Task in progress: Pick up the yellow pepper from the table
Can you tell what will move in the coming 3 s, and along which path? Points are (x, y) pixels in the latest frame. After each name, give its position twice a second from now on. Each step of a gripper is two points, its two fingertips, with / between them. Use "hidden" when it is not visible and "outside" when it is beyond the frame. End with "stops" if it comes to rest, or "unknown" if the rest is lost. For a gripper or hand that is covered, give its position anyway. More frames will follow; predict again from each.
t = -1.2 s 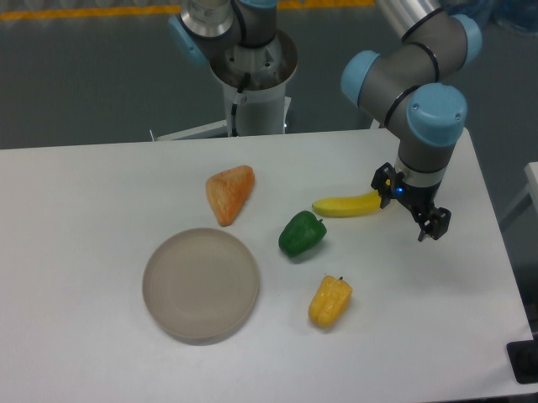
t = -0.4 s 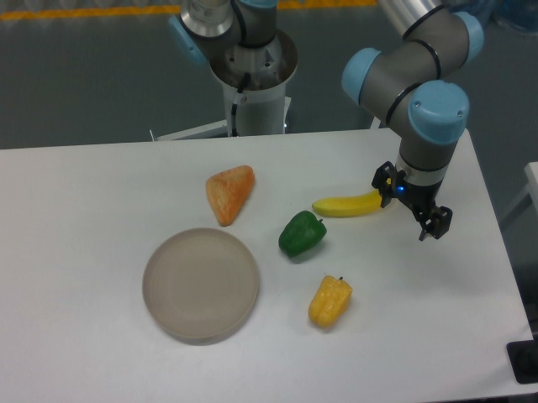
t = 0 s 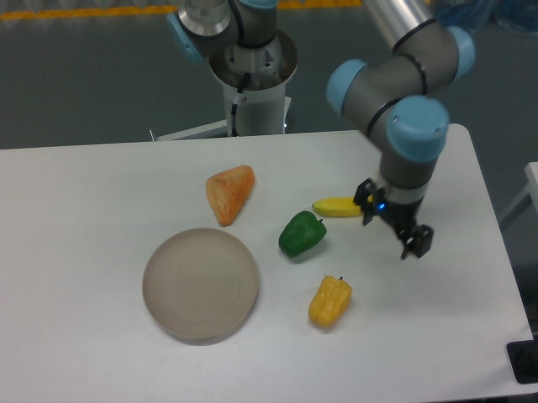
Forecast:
yellow bell pepper: (330, 301) (330, 301) (330, 301) (330, 301) (337, 294) (348, 281) (373, 233)
gripper: (413, 246)/(376, 215) (364, 291)/(324, 264) (351, 302)/(308, 282) (349, 307)/(307, 287) (335, 304)/(315, 294) (349, 289)/(338, 284) (379, 231)/(369, 226)

